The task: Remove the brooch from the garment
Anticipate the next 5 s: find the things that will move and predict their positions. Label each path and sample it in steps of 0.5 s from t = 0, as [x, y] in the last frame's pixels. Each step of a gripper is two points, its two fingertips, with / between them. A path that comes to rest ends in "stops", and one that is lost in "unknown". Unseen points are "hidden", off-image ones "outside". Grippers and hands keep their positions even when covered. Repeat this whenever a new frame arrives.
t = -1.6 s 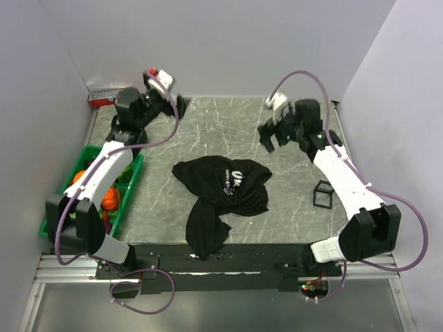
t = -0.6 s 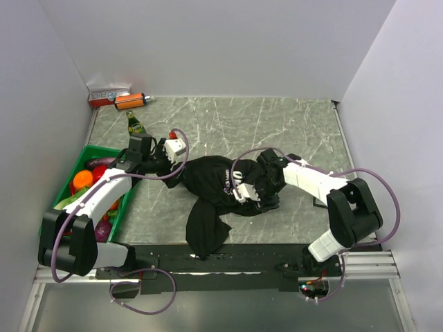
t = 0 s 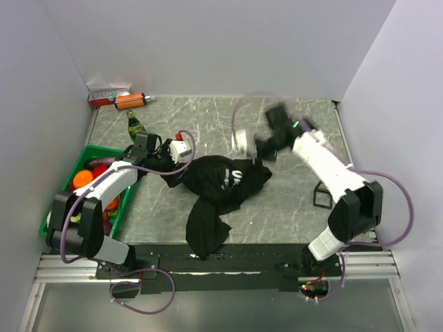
black printed T-shirt: [218, 193] [220, 187] [221, 181] [220, 182] [219, 184] [217, 183] [215, 180] [215, 179] [231, 114] [225, 115] [219, 176]
small glittery brooch: hidden hidden hidden hidden hidden hidden [210, 172] [210, 171] [230, 111] [226, 124] [224, 194]
robot's left gripper: [175, 162]/[185, 180] [180, 157]/[188, 176] [191, 132]/[202, 149] [197, 86]/[212, 104] [203, 101]/[204, 102] [177, 104]/[177, 104] [168, 102]/[168, 102] [168, 103]/[168, 103] [166, 69]/[166, 69] [166, 139]/[166, 139] [158, 149]/[168, 163]
robot's right gripper: [255, 164]/[255, 164] [249, 99]/[249, 99] [235, 88]/[235, 88] [197, 96]/[197, 96] [198, 95]/[198, 95] [255, 120]/[263, 112] [260, 169]/[265, 158] [268, 170]/[268, 170] [298, 90]/[298, 90] [296, 136]/[296, 136] [292, 143]/[298, 134]

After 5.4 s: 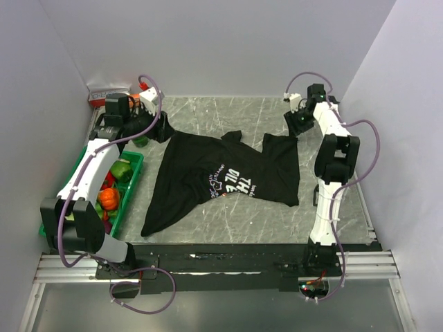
black printed T-shirt: [219, 176] [219, 176] [219, 176] [219, 175] [218, 160] [225, 107] [237, 93] [241, 118] [239, 152] [232, 171] [230, 171]
small glittery brooch: [224, 194] [224, 194] [224, 194] [224, 194] [226, 192] hidden hidden [226, 169] [231, 192] [228, 193] [227, 186]
robot's left gripper: [163, 124]/[175, 132] [164, 117]/[177, 125] [172, 127]/[184, 131] [171, 135]/[178, 137] [176, 122]/[176, 122] [143, 41]/[143, 41] [135, 35]/[135, 35] [92, 22]/[92, 22] [129, 54]/[129, 54] [165, 109]/[165, 109] [172, 106]/[172, 106]
robot's right gripper: [290, 137]/[297, 133] [293, 142]/[298, 139] [294, 142]/[294, 142] [291, 138]/[291, 138] [300, 111]/[300, 111] [352, 41]/[352, 41] [412, 21]/[412, 21] outside [400, 46]/[400, 46] [317, 95]/[317, 95] [308, 96]/[308, 96]

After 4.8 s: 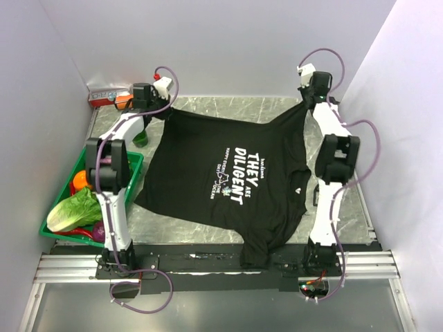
black printed T-shirt: [230, 174] [229, 163] [229, 164] stops
small glittery brooch: [226, 192] [228, 174] [228, 174] [228, 174] [228, 174] [228, 174] [227, 174] [226, 175] [223, 173] [218, 171] [217, 172]
robot's left gripper: [171, 112]/[171, 112] [168, 98]/[170, 99] [172, 94]/[184, 101] [186, 140]/[193, 145] [183, 158]/[190, 161] [182, 156]/[189, 160] [181, 156]/[189, 160] [181, 155]/[189, 159] [194, 154]/[198, 157] [215, 161]/[217, 162] [218, 165]/[219, 166]
robot's right gripper: [310, 99]/[310, 99] [298, 88]/[301, 87] [283, 87]/[295, 82] [228, 149]/[233, 146] [228, 169]/[233, 167] [232, 173]/[236, 171] [228, 174]/[232, 172] [228, 175]/[230, 175] [229, 175]/[229, 175] [222, 171]/[222, 171] [221, 170]/[221, 170]

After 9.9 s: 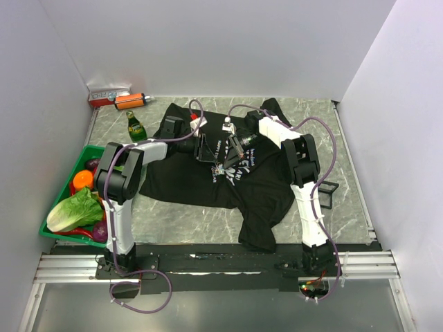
small glittery brooch: [221, 170] [221, 170] [221, 170] [222, 167] [221, 162] hidden hidden [219, 159] [219, 163] [219, 167] [220, 167]
robot's right gripper: [223, 169]/[223, 169] [223, 168]/[223, 168] [223, 168]/[223, 168] [229, 166]/[231, 164] [223, 172]/[225, 161] [222, 165]/[224, 155] [220, 163]/[222, 157] [221, 158]/[223, 154] [222, 170]/[223, 169] stops

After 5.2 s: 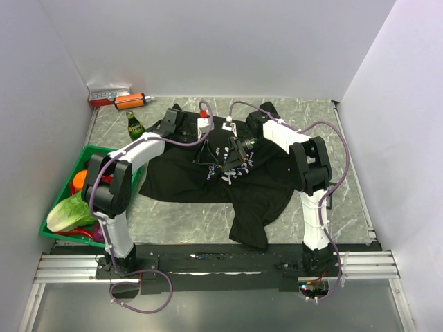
robot's left gripper: [218, 158]/[218, 163] [220, 163]/[220, 165] [221, 165]/[221, 165] [220, 174]/[220, 174] [220, 168]/[220, 168] [219, 167]/[219, 167] [219, 167]/[219, 167] [218, 166]/[218, 166] [217, 163]/[217, 163] [217, 166]/[217, 166] [216, 162]/[216, 162]
robot's right gripper: [222, 171]/[223, 171] [223, 169]/[223, 169] [224, 169]/[225, 169] [233, 164]/[235, 164] [231, 170]/[233, 169] [226, 171]/[227, 170] [224, 168]/[224, 168] [223, 168]/[223, 168] [220, 164]/[222, 163] [229, 155]/[232, 152] [231, 169]/[233, 166]

